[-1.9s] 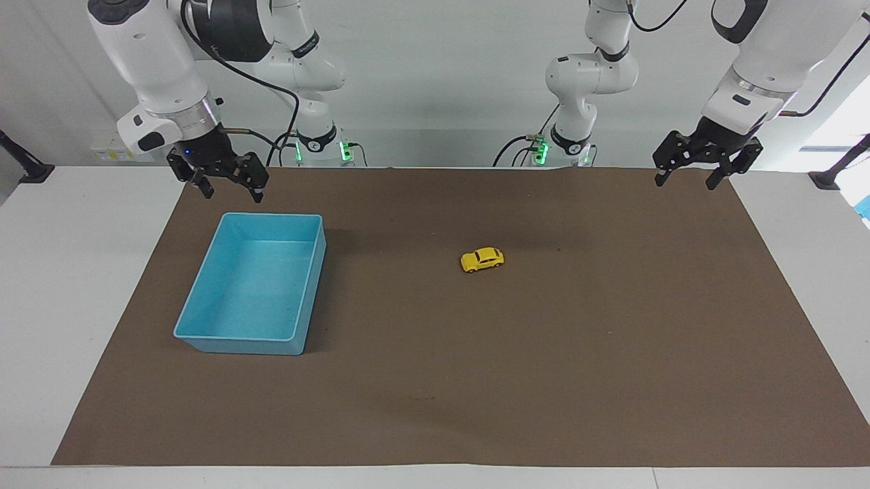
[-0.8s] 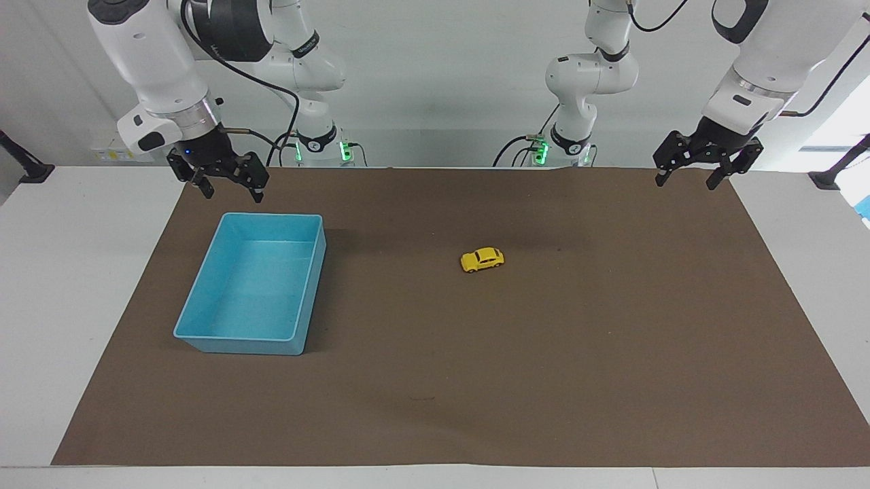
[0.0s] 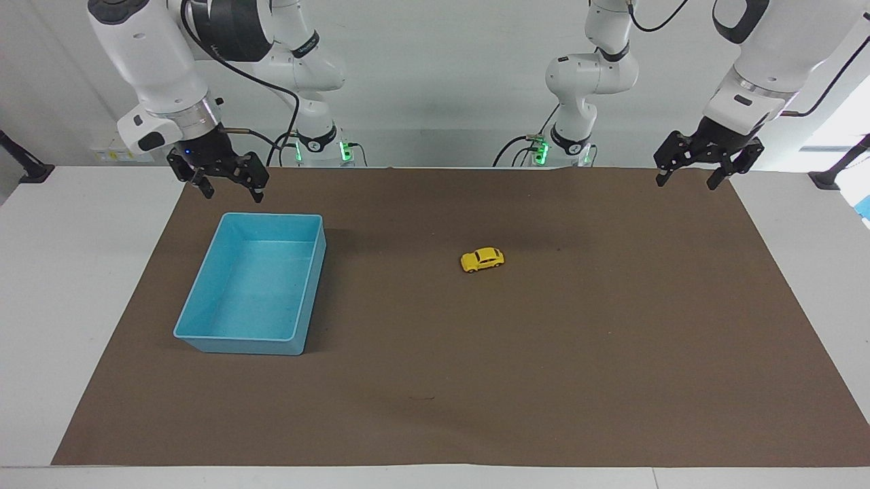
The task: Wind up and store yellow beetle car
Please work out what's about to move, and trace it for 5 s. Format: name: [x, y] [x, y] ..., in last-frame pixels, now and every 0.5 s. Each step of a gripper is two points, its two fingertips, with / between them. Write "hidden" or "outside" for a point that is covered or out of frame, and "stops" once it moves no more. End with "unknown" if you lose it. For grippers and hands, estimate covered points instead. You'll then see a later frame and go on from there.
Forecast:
robot's left gripper: [663, 183]/[710, 185] [664, 182]/[710, 183] [665, 188]/[705, 179] [640, 201]/[669, 181] [607, 216]/[624, 189] [598, 225]/[605, 195] [587, 232]/[584, 199] [562, 246]/[548, 213] [531, 266]/[513, 235] [507, 271]/[491, 242] [502, 269]/[484, 241]

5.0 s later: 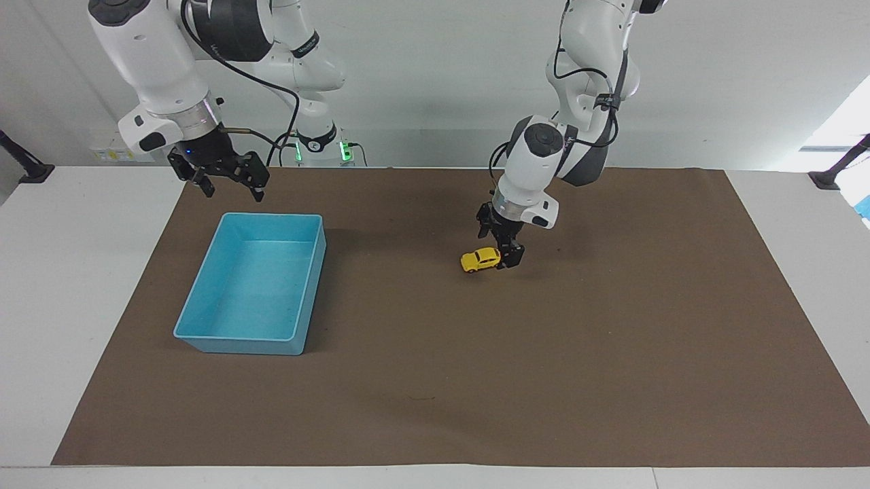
yellow beetle toy car: [483, 259] [483, 259] [483, 259] [485, 260] [494, 261] [514, 262] [528, 262] [531, 262] [528, 264] [476, 274] [365, 296]
robot's left gripper: [501, 268]/[483, 240] [495, 267]/[478, 240] [489, 267]/[477, 245] [486, 264]/[482, 252] [498, 266]/[493, 254] [521, 266]/[514, 255] [538, 267]/[531, 255] [539, 267]/[532, 255] [559, 283]/[540, 255] [567, 285]/[547, 257] [575, 286]/[553, 258]

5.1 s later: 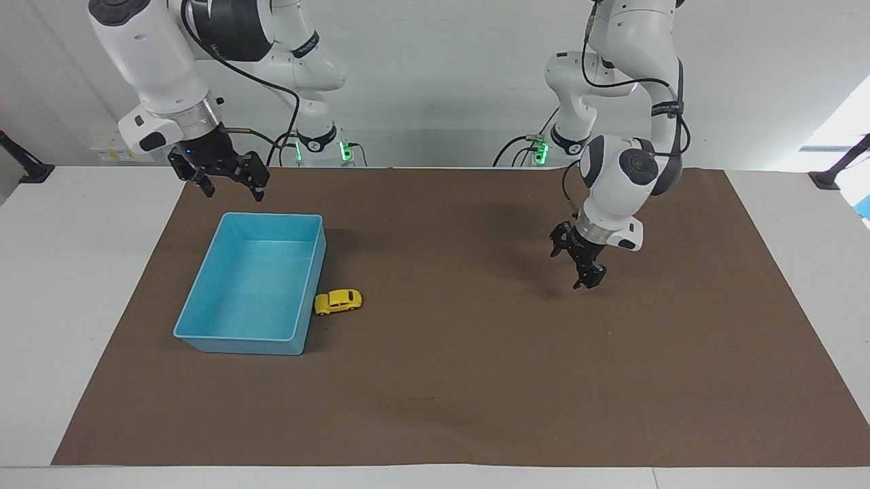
robot's left gripper: [577, 287]/[556, 258] [583, 291]/[564, 261] [601, 296]/[584, 264] [622, 293]/[610, 260] [640, 286]/[643, 256] [651, 280]/[665, 255] [652, 267]/[682, 252] [647, 254]/[687, 248] [649, 234]/[693, 231] [657, 200]/[702, 198] [659, 174]/[706, 172]
robot's right gripper: [213, 193]/[258, 198] [220, 195]/[266, 198] [258, 208]/[301, 215] [272, 223]/[311, 236] [293, 228]/[323, 250] [310, 237]/[324, 268] [323, 255]/[326, 289] [330, 269]/[331, 304] [344, 284]/[345, 317] [342, 290]/[343, 315] [352, 288]/[354, 304]

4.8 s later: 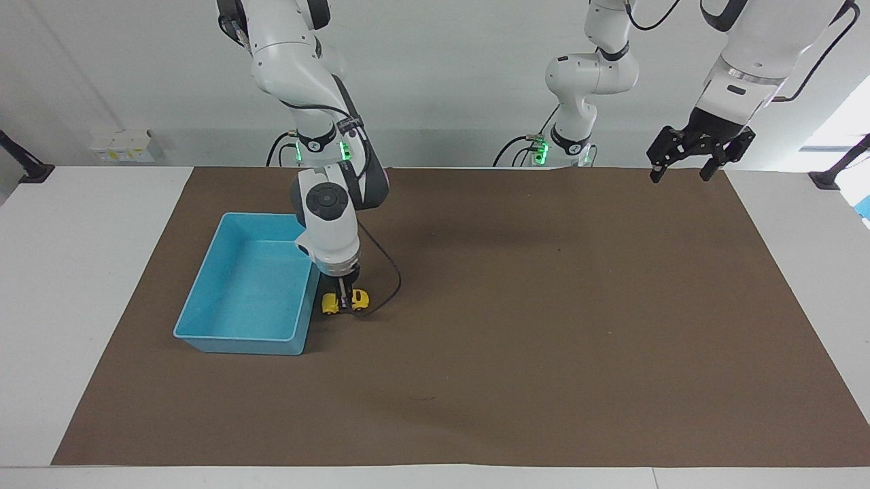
yellow beetle toy car: [345, 302] [351, 281] [338, 256] [304, 250] [269, 247] [239, 251] [241, 261] [252, 273] [261, 279] stops
robot's right gripper: [345, 294]/[346, 310] [350, 274]/[352, 290] [338, 249]/[345, 263] [316, 230]/[332, 241] [262, 236]/[283, 240] [230, 241]/[251, 242] [234, 251]/[254, 252] [246, 267]/[265, 268] [254, 272]/[273, 272] stops

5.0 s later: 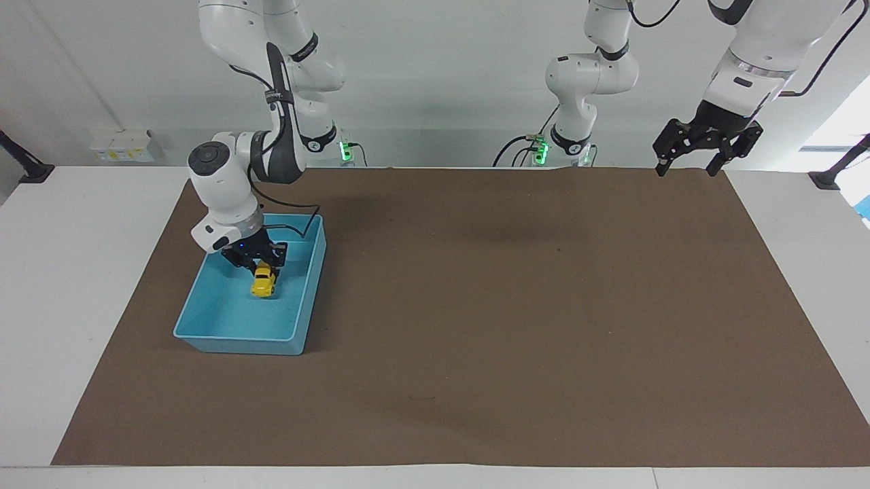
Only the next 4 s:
robot's right gripper: [256, 274]/[276, 273] [240, 270]/[279, 269] [222, 268]/[264, 268] [210, 247]/[254, 249] [206, 218]/[252, 221] [197, 188]/[245, 191] stops

